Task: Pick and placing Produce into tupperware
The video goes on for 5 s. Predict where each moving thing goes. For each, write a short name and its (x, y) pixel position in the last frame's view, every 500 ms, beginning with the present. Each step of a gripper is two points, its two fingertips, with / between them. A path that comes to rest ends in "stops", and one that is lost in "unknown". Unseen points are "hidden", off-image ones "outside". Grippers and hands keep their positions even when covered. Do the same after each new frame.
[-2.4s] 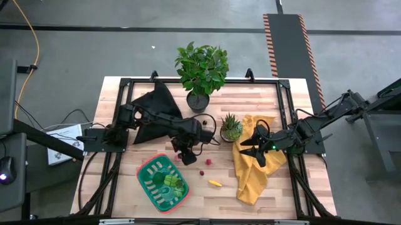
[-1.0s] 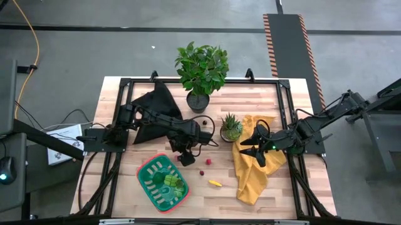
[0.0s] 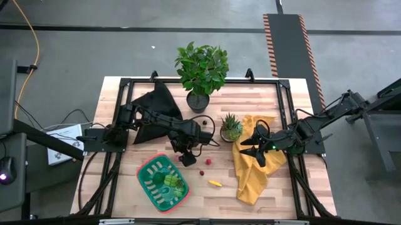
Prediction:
robot's left gripper: (176, 153)/(180, 161) (176, 153)/(180, 161) (176, 153)/(180, 161) (176, 153)/(180, 161) (176, 155)/(179, 160) (177, 156)/(179, 159) (178, 157)/(179, 161) (190, 155)/(192, 159) (193, 150)/(194, 154) (189, 160)/(190, 165) (183, 171)/(182, 176)

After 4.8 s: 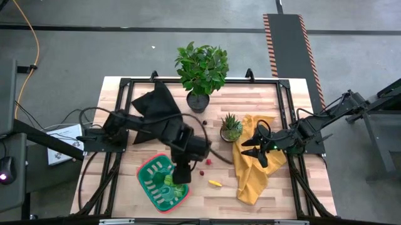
robot's left gripper: (184, 168)/(184, 173) (173, 166)/(173, 172) (152, 164)/(152, 169) (154, 172)/(154, 177) (158, 173)/(159, 178) (158, 175)/(158, 180) (157, 177)/(157, 187) (163, 167)/(165, 174) (159, 137)/(161, 141) (144, 120)/(146, 124) (139, 126)/(139, 130)
robot's right gripper: (241, 153)/(241, 146) (241, 152)/(241, 145) (237, 142)/(239, 137) (236, 137)/(238, 133) (233, 137)/(235, 133) (230, 142)/(233, 138) (230, 148)/(232, 143) (230, 153)/(230, 147) (230, 151)/(231, 145) (214, 164)/(216, 157) (209, 172)/(214, 165)

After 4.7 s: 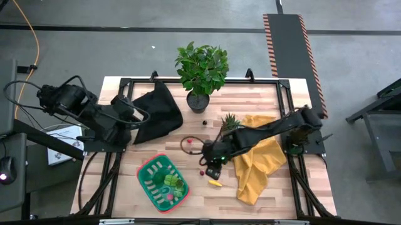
robot's right gripper: (209, 168)/(213, 161) (210, 176)/(215, 169) (216, 186)/(219, 178) (215, 188)/(216, 179) (210, 185)/(212, 177) (212, 184)/(215, 177) (212, 186)/(216, 179) (213, 186)/(217, 179) (214, 185)/(216, 181) (205, 186)/(207, 181) (209, 190)/(210, 183)

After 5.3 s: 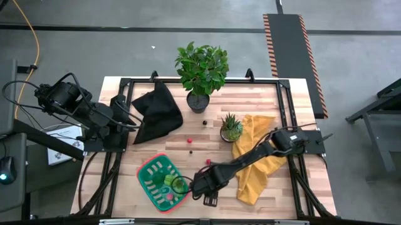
yellow toy banana: hidden hidden hidden hidden hidden hidden hidden (164, 159) (159, 154) (157, 146) (157, 140)
robot's left gripper: (136, 126)/(135, 130) (136, 126)/(135, 130) (135, 126)/(135, 130) (135, 126)/(135, 130) (135, 126)/(135, 130) (134, 128)/(133, 132) (140, 130)/(139, 134) (149, 129)/(147, 133) (153, 122)/(152, 127) (155, 123)/(153, 128) (155, 124)/(153, 130)
robot's right gripper: (210, 191)/(211, 183) (213, 191)/(214, 185) (214, 192)/(216, 186) (211, 192)/(212, 190) (204, 188)/(204, 186) (191, 181)/(192, 180) (180, 175)/(180, 173) (165, 161)/(165, 159) (159, 158)/(160, 157) (156, 147)/(157, 145) (157, 144)/(158, 142)

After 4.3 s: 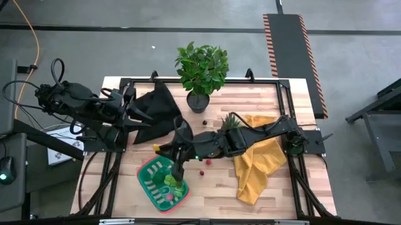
yellow toy banana: (157, 149) (157, 143) (157, 136) (158, 134) stops
robot's left gripper: (153, 120)/(152, 125) (156, 125)/(154, 130) (157, 122)/(152, 133) (165, 128)/(161, 140) (165, 129)/(161, 139) (164, 131)/(163, 134) (164, 132)/(162, 136) (163, 131)/(161, 137) (161, 132)/(161, 134) stops
robot's right gripper: (157, 151)/(158, 150) (157, 145)/(157, 143) (158, 139)/(158, 137) (159, 136)/(159, 134) (159, 136)/(159, 134) (159, 136)/(159, 134) (158, 136)/(159, 134) (158, 135)/(159, 133) (158, 135)/(159, 133) (158, 135)/(159, 133) (158, 137)/(159, 130)

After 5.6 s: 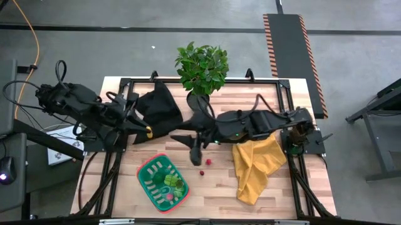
yellow toy banana: (150, 132) (149, 143) (155, 165) (155, 167) (155, 167) hidden (165, 171) stops
robot's left gripper: (152, 130)/(152, 131) (153, 145)/(152, 146) (159, 166)/(159, 166) (161, 170)/(161, 170) (159, 170)/(159, 171) (162, 173)/(161, 176) (164, 176)/(163, 180) (175, 160)/(173, 165) (183, 156)/(181, 160) (189, 158)/(187, 162) (192, 159)/(190, 163)
robot's right gripper: (171, 136)/(173, 128) (193, 149)/(195, 141) (198, 162)/(201, 155) (202, 168)/(205, 161) (203, 168)/(206, 162) (203, 168)/(206, 161) (206, 168)/(209, 161) (210, 159)/(213, 153) (215, 154)/(219, 148) (216, 152)/(221, 147) (234, 147)/(239, 142)

